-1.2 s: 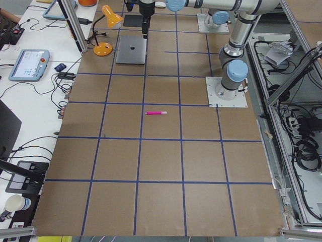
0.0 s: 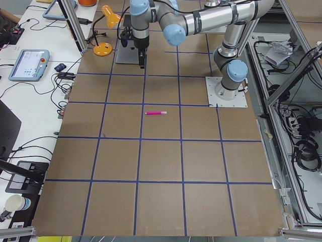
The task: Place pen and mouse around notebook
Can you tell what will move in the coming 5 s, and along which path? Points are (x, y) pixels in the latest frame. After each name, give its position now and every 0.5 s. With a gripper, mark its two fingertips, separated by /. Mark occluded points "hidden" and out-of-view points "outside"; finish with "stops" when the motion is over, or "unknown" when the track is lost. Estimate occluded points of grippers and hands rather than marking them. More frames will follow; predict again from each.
pink pen: (156, 113) (156, 113) (156, 113) (156, 113) (156, 113) (156, 99) (157, 84) (158, 70) (158, 62) (158, 54) (158, 50)
white computer mouse: hidden (160, 5) (160, 5) (160, 5) (160, 5) (151, 8) (141, 12) (134, 15) (134, 17) (135, 18) (135, 19)
right gripper: (142, 69)/(142, 65) (149, 103)/(149, 99) (153, 115)/(153, 111) (155, 115)/(155, 112) (157, 114)/(157, 112) (158, 100)/(157, 98) (159, 84)/(157, 83) (160, 70)/(157, 69) (160, 62)/(157, 61) (160, 54)/(157, 53) (160, 49)/(157, 49)
left gripper: outside outside outside outside (158, 7)/(158, 3) (150, 10)/(150, 6) (140, 14)/(140, 10) (133, 16)/(133, 12) stops

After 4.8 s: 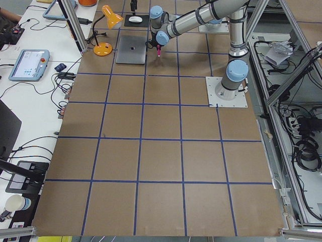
right gripper: (160, 49)/(157, 49) (160, 49)/(157, 49) (162, 50)/(155, 50) (161, 51)/(157, 49) (159, 51)/(160, 49) (159, 51)/(162, 47) (158, 46)/(159, 43) (151, 41)/(152, 38) (150, 41)/(150, 38) stops

